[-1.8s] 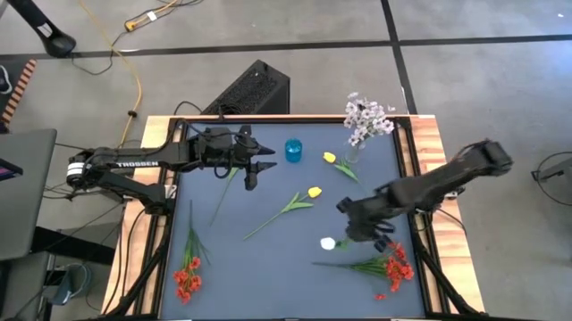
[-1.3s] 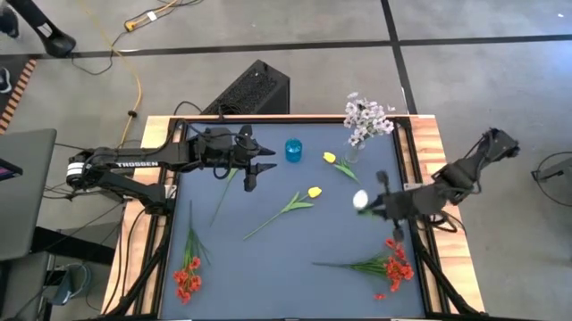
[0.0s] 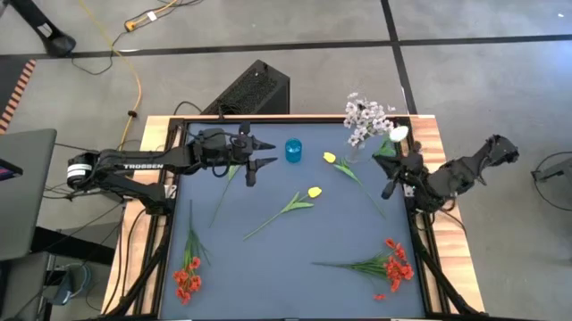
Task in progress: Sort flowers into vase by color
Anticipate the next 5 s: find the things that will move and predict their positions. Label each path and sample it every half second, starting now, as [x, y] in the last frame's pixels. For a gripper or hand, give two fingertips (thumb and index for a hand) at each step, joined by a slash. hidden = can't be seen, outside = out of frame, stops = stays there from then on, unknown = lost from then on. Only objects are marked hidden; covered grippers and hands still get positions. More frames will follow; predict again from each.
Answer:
white tulip: [385, 147] [402, 136] [416, 125] [419, 122] [421, 121] [419, 121] [416, 122] [415, 122] [412, 122] stops
robot's left gripper: [276, 148]/[277, 158] [276, 148]/[277, 158] [276, 148]/[277, 157] [276, 147]/[278, 157] [276, 147]/[278, 157] [282, 149]/[283, 159] [283, 149]/[285, 159] [286, 149]/[287, 158] [319, 147]/[321, 155] [349, 137]/[353, 151] [354, 133]/[360, 149]
robot's right gripper: [374, 155]/[374, 155] [386, 147]/[386, 147] [399, 134]/[399, 134] [402, 128]/[402, 128] [403, 124]/[403, 124] [399, 126]/[399, 126] [400, 126]/[400, 126] [399, 128]/[399, 128] stops

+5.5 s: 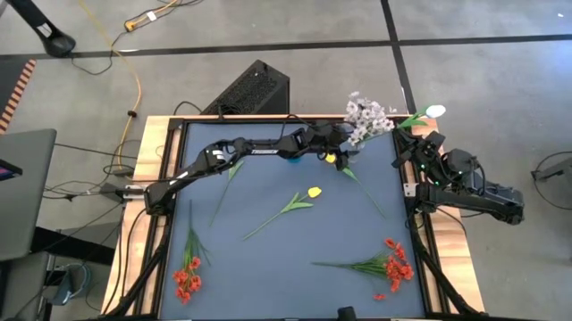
white tulip: [410, 122] [404, 124] [391, 128] [384, 131] [378, 134] [376, 137] stops
white tulip: [230, 179] [230, 179] [230, 179] [230, 179] [230, 179] [230, 179] [230, 179] [230, 179] [230, 179] [232, 176] [245, 162]
robot's left gripper: [355, 139]/[359, 152] [355, 142]/[359, 151] [355, 143]/[358, 152] [355, 143]/[358, 153] [355, 143]/[358, 153] [353, 144]/[357, 155] [340, 141]/[342, 153] [304, 137]/[306, 148] [249, 152]/[254, 161] [224, 175]/[231, 181] [225, 182]/[232, 188]
robot's right gripper: [395, 128]/[395, 128] [388, 130]/[388, 129] [378, 134]/[379, 134] [371, 140]/[371, 140] [367, 145]/[369, 143] [367, 155]/[375, 149] [368, 164]/[375, 156] [367, 177]/[373, 169] [367, 183]/[371, 174] stops

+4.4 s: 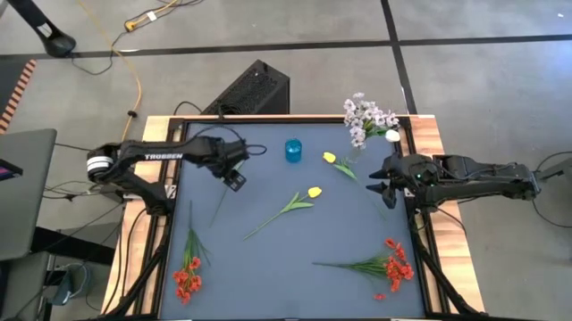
white tulip: [230, 179] [242, 165] [254, 151] [276, 124] [311, 78] [330, 74] [340, 81] [343, 86] [341, 86] [343, 89] [345, 91]
robot's left gripper: [224, 171]/[232, 178] [226, 183]/[233, 188] [235, 180]/[235, 180] [277, 124]/[277, 124] [313, 90]/[313, 90] [340, 86]/[340, 86] [346, 96]/[346, 96] [347, 98]/[347, 98] stops

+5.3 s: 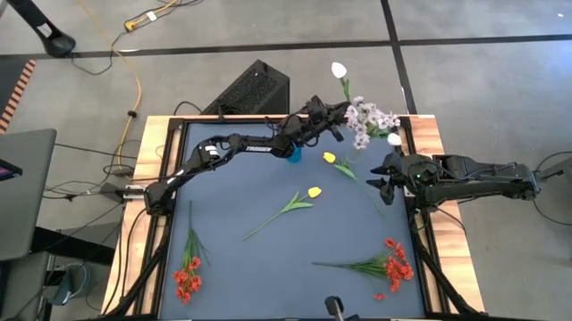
white tulip: [377, 140] [390, 146] [395, 112] [386, 114] stops
white tulip: [347, 93] [347, 97] [347, 101] [347, 101] [348, 95] [315, 119] [282, 143] [252, 164] [242, 175] stops
clear glass vase: [356, 152] [360, 151] [366, 140] [369, 134] stops
bunch of small white flowers: [369, 126] [387, 131] [392, 98] [386, 101] stops
hand on the right: outside outside outside outside outside outside outside [389, 310]/[405, 305] [389, 305]/[405, 299] [387, 298]/[404, 292] [384, 293]/[401, 288]
robot's left gripper: [351, 104]/[351, 104] [352, 107]/[352, 107] [352, 106]/[352, 106] [352, 106]/[352, 106] [353, 105]/[353, 105] [321, 84]/[321, 84] [290, 132]/[290, 132] [262, 171]/[262, 171] [256, 182]/[256, 182] stops
robot's right gripper: [367, 182]/[371, 172] [366, 182]/[371, 172] [366, 182]/[371, 172] [366, 182]/[371, 172] [363, 166]/[369, 158] [365, 131]/[374, 128] [364, 109]/[374, 110] [356, 99]/[364, 103] [362, 107]/[371, 109] [369, 106]/[382, 110] [368, 108]/[382, 111]

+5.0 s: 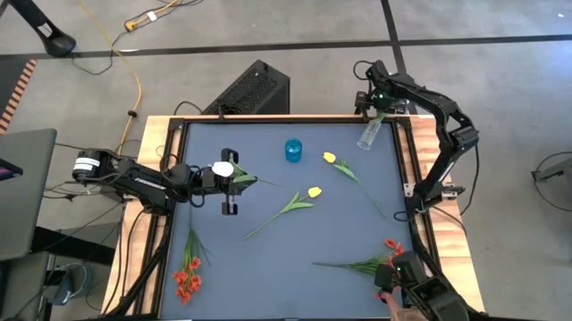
clear glass vase: [369, 134] [369, 134] [369, 134] [368, 134] [367, 134] [368, 138] [368, 143] stops
hand on the right: [384, 293]/[401, 288] [381, 296]/[398, 290] [378, 296]/[395, 291] [374, 296]/[391, 292] [381, 304]/[394, 298] [378, 311]/[394, 302] [376, 314]/[393, 305] [376, 308]/[393, 302] [374, 308]/[390, 303] [369, 309]/[386, 305] outside
robot's right gripper: [368, 108]/[382, 111] [370, 113]/[383, 117] [371, 119]/[384, 124] [367, 119]/[378, 125] [372, 121]/[377, 123] [372, 124]/[373, 124] [369, 126]/[372, 127] [368, 119]/[379, 123] [366, 122]/[380, 127] [359, 127]/[373, 131] [363, 133]/[374, 135]

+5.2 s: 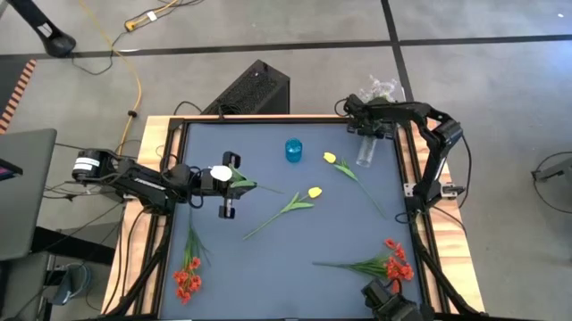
white tulip: [379, 117] [380, 117] [373, 100] [366, 83] [385, 103] [378, 115] [359, 138] [349, 151] [343, 155] stops
white tulip: [241, 181] [241, 181] [242, 181] [243, 180] [243, 179] [245, 174] [263, 167] [301, 170] [318, 170] [327, 170] [330, 167]
clear glass vase: [367, 149] [369, 150] [369, 142] [368, 134] [379, 155] [375, 166] [366, 184] [362, 193] stops
bunch of small white flowers: [376, 107] [377, 107] [368, 89] [359, 70] [376, 97] [369, 110] [350, 135] [342, 154] [336, 159] stops
robot's left gripper: [256, 186]/[256, 186] [256, 186]/[256, 186] [256, 186]/[256, 186] [257, 184]/[257, 184] [257, 183]/[257, 183] [259, 178]/[259, 178] [273, 173]/[273, 173] [314, 177]/[314, 177] [326, 173]/[326, 173] [336, 171]/[336, 171] [337, 169]/[337, 169]
robot's right gripper: [371, 136]/[379, 137] [373, 134]/[380, 135] [374, 114]/[382, 116] [362, 105]/[372, 105] [370, 120]/[380, 119] [367, 135]/[377, 134] [352, 157]/[361, 153] [346, 173]/[355, 168] stops

